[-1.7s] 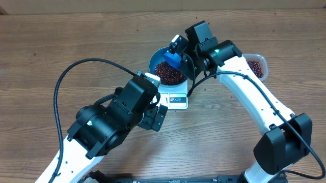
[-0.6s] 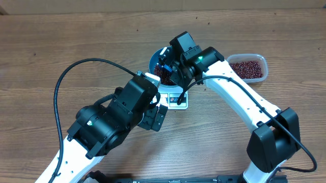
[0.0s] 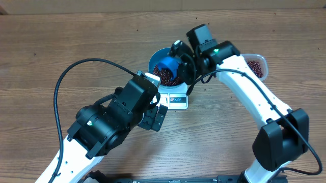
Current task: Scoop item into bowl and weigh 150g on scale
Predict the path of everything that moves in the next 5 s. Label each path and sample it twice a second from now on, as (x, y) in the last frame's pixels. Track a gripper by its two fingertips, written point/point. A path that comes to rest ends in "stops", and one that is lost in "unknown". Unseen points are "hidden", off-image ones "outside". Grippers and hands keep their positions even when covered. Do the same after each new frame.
blue plastic scoop: (173, 68) (175, 64) (177, 60) (178, 58) (178, 58) (178, 59) (177, 60) (174, 60) (214, 41) (250, 47) hidden
robot's right gripper: (181, 73)/(181, 73) (185, 62)/(185, 62) (187, 64)/(187, 64) (187, 64)/(187, 64) (186, 65)/(186, 65) (186, 65)/(186, 65) (187, 66)/(187, 66) (185, 65)/(185, 65) (227, 43)/(227, 43) (263, 56)/(263, 56) (260, 63)/(260, 63)

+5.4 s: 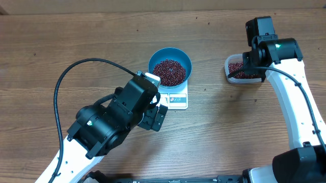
blue plastic scoop: hidden (231, 84) (212, 115) (208, 122) (206, 123) stops
robot's right gripper: (261, 65)/(261, 65) (233, 80)/(234, 80) (217, 126)/(217, 126) (208, 125)/(225, 129) (215, 124)/(234, 131) (222, 113)/(244, 121) (225, 112)/(251, 121) (222, 83)/(250, 79) (212, 106)/(237, 95) (210, 113)/(234, 102) (210, 114)/(234, 102)

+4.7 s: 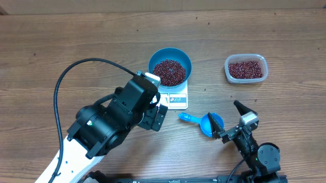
robot's left gripper: (133, 97)/(161, 109) (133, 97)/(161, 109) (133, 97)/(161, 109) (126, 100)/(155, 110) (110, 125)/(134, 130) (119, 117)/(141, 124) (120, 109)/(142, 119) (133, 113)/(154, 129) (107, 105)/(132, 114) (81, 107)/(109, 107) (81, 107)/(109, 107)

